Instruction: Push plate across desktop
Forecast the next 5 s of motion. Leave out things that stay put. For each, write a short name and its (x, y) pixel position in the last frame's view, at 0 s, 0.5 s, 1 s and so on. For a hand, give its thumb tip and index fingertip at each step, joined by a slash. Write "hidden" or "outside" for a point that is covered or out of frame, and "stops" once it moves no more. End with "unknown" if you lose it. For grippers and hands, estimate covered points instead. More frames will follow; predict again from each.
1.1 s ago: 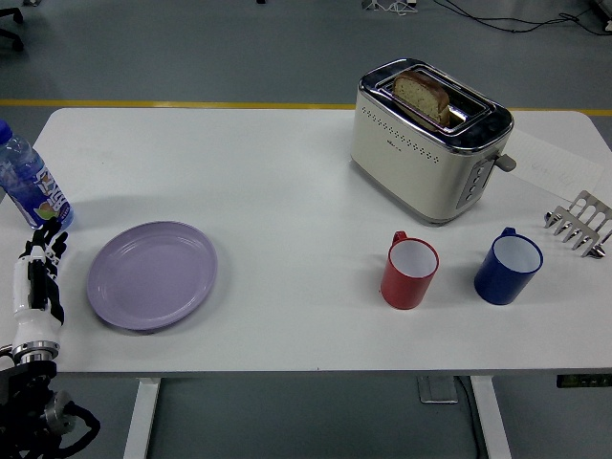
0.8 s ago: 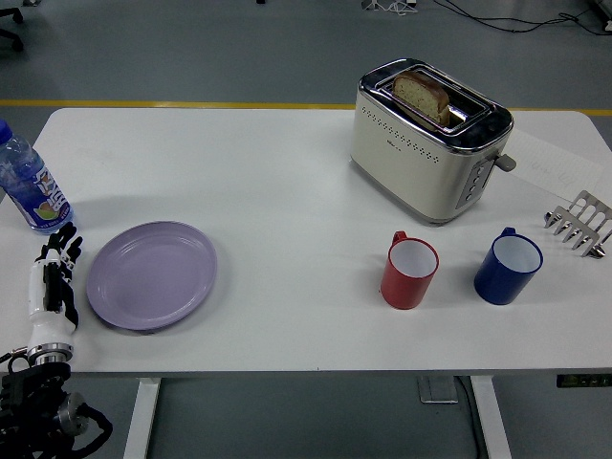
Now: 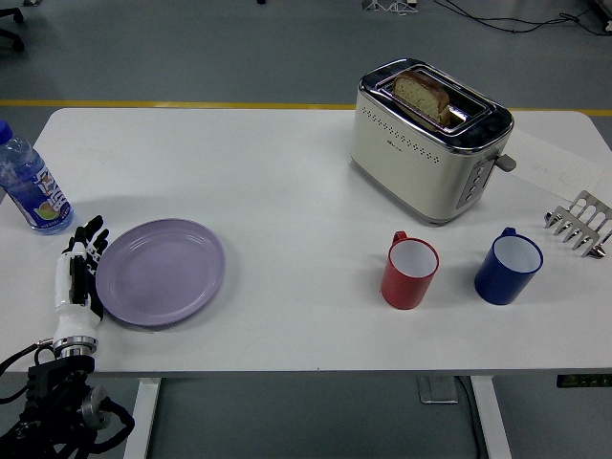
purple plate: (161, 273) (178, 268) (196, 265) (213, 266) (242, 270) (264, 279) (288, 292) (302, 300) stops
black and white robot hand: (80, 231)/(100, 217) (99, 232)/(119, 217) (120, 230)/(141, 216) (137, 229)/(159, 215) (169, 234)/(192, 222) (192, 239)/(216, 228) (217, 241)/(242, 229) (227, 240)/(253, 228) (182, 226)/(207, 212) (76, 211)/(100, 193) (7, 217)/(26, 197)

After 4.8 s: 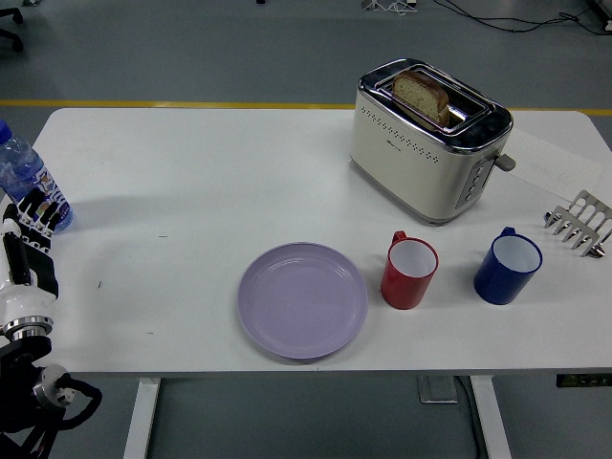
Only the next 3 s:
black and white robot hand: (11, 209)/(38, 189) (0, 229)/(7, 208) (0, 226)/(4, 204) (0, 224)/(5, 202) (0, 224)/(3, 202) (0, 227)/(1, 205) (0, 229)/(0, 208)

